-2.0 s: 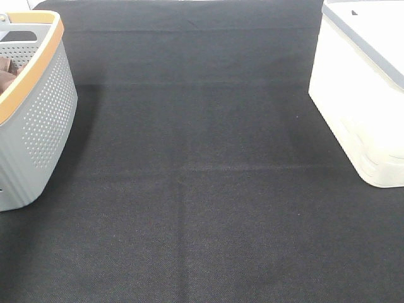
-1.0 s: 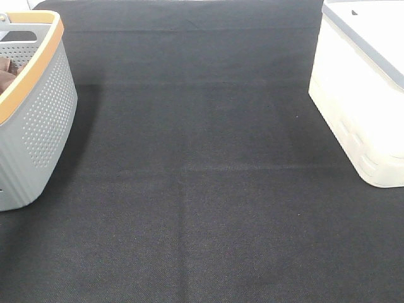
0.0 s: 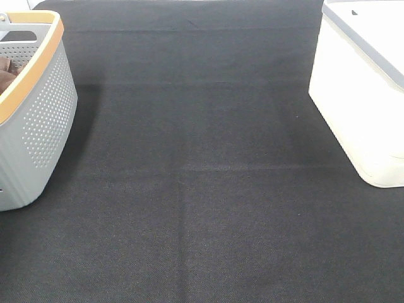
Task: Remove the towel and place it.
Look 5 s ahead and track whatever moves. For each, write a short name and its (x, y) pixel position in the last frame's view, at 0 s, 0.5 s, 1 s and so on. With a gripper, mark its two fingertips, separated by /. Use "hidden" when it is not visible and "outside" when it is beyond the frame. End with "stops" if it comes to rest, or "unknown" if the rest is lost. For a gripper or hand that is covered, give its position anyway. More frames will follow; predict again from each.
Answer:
brown towel: (6, 80) (6, 80) (6, 80) (6, 80) (6, 80) (10, 67) (18, 38) (27, 34) (56, 36) (91, 48) (179, 60)

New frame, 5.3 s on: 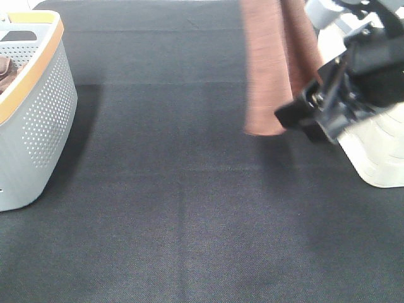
brown towel: (278, 62) (190, 63) (256, 75) (219, 76) (228, 77) (236, 77) (234, 75) (232, 76) (232, 80) (202, 74) (173, 69)
right gripper: (276, 114)/(309, 136) (239, 91)/(260, 111) (184, 116)/(206, 141) (193, 122)/(209, 143) (191, 108)/(207, 126) (183, 108)/(198, 126) (179, 114)/(194, 130) (180, 118)/(194, 131) (182, 122)/(194, 134) (184, 94)/(197, 104) (186, 66)/(200, 75)

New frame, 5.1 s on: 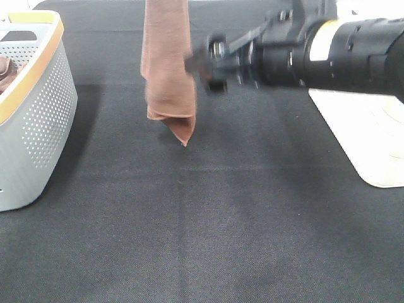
brown towel: (169, 68) (179, 68) (181, 68) (185, 69) (181, 69) (175, 69) (176, 69) (188, 69) (196, 68) (199, 66) (199, 66)
right gripper: (186, 62)/(201, 71) (164, 87)/(175, 105) (147, 104)/(157, 130) (141, 112)/(148, 141) (149, 111)/(154, 137) (149, 110)/(155, 134) (128, 116)/(134, 148) (119, 114)/(127, 148) (139, 109)/(149, 140) (167, 109)/(176, 140) (184, 105)/(192, 135)

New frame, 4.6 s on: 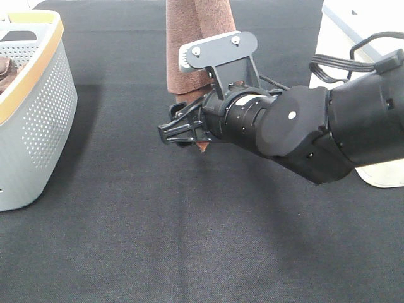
brown towel: (201, 66) (199, 66) (191, 66) (190, 66) (192, 66) (190, 65) (166, 68) (142, 100) (162, 98) (203, 75) (208, 51)
right gripper: (172, 110)/(181, 140) (187, 104)/(195, 133) (200, 98)/(207, 126) (212, 90)/(217, 114) (220, 85)/(224, 103) (223, 81)/(227, 91) (195, 81)/(197, 88) (173, 133)/(174, 144) (212, 113)/(214, 122) (278, 48)/(283, 53) outside

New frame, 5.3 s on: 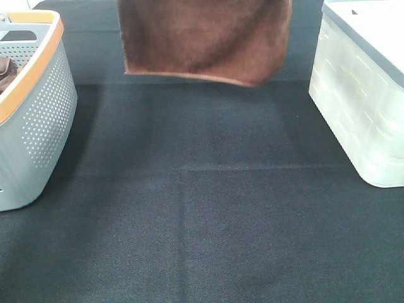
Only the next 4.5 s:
brown towel: (205, 38) (208, 59) (208, 99) (213, 114) (213, 143) (213, 159) (211, 177) stops
left gripper: outside (119, 42)/(124, 43) (110, 94)/(117, 95) (111, 113)/(118, 113) (103, 167)/(112, 167) (100, 178)/(112, 180) (101, 191)/(131, 202) (90, 155)/(128, 166) (44, 68)/(87, 77) (3, 14)/(49, 20)
right gripper: outside (285, 51)/(292, 52) (295, 110)/(301, 107) (304, 135)/(310, 132) (307, 185)/(316, 181) (305, 210)/(340, 200) (298, 218)/(347, 210) (298, 181)/(349, 175) (326, 157)/(377, 149) (353, 157)/(403, 145)

